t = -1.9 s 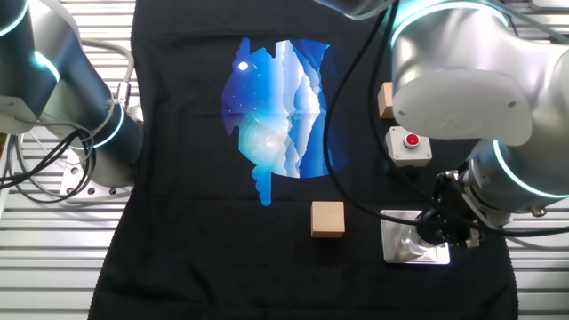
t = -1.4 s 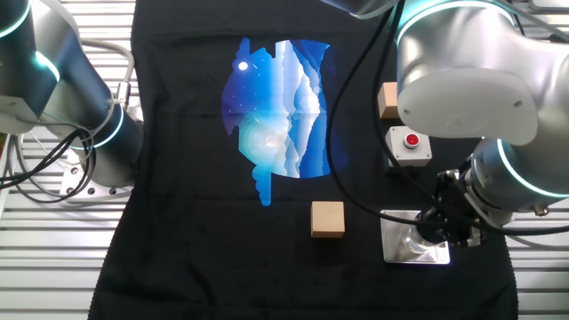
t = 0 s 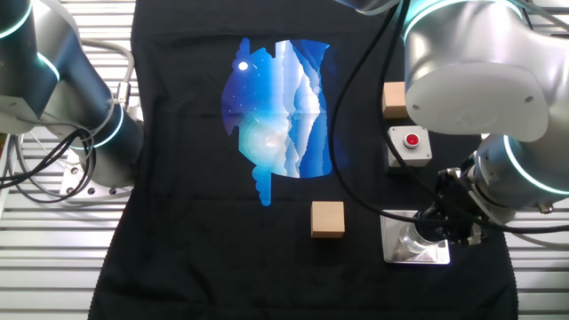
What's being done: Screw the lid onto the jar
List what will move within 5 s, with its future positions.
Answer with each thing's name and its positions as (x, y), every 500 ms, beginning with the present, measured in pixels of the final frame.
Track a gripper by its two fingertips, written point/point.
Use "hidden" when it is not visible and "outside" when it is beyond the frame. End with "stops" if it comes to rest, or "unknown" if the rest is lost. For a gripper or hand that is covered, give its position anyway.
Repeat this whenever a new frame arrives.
gripper: (437, 211)/(441, 224) (438, 211)/(441, 223) (436, 212)/(440, 225) (436, 213)/(440, 225) (437, 213)/(440, 225) (437, 212)/(442, 226) (432, 204)/(444, 234) (428, 192)/(453, 243) (427, 190)/(457, 241) stops

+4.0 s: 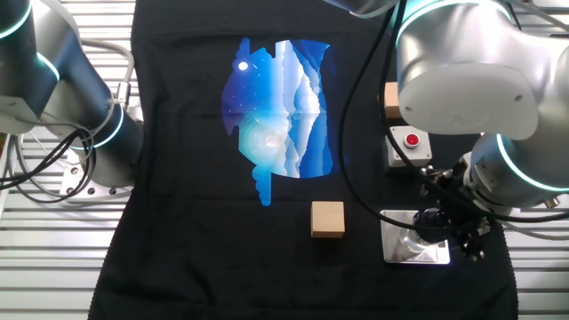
gripper: (427, 190)/(457, 241) (427, 190)/(457, 241) (428, 190)/(459, 241) (425, 191)/(458, 240) (428, 194)/(455, 233) (429, 194)/(459, 230) (426, 192)/(462, 224) (423, 197)/(464, 222) (420, 206)/(465, 219) (419, 212)/(465, 215) (420, 215)/(464, 212)

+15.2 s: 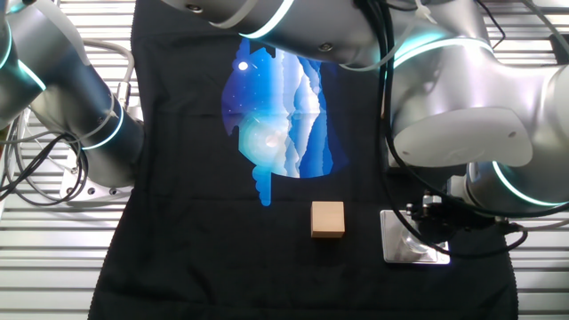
gripper: (421, 216)/(456, 221) (421, 215)/(456, 221) (421, 214)/(456, 222) (421, 213)/(456, 224) (422, 212)/(455, 225) (423, 210)/(455, 227) (423, 209)/(454, 228) (424, 208)/(454, 229) (425, 206)/(453, 230) stops

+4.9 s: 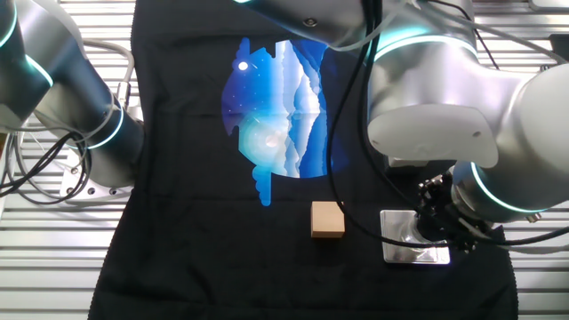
gripper: (429, 204)/(450, 233) (428, 204)/(450, 233) (428, 204)/(451, 231) (424, 200)/(458, 235) (418, 200)/(466, 234) (418, 210)/(462, 224) (414, 211)/(468, 220) (413, 211)/(470, 220) (413, 211)/(469, 220) (414, 212)/(468, 221) (417, 213)/(462, 221)

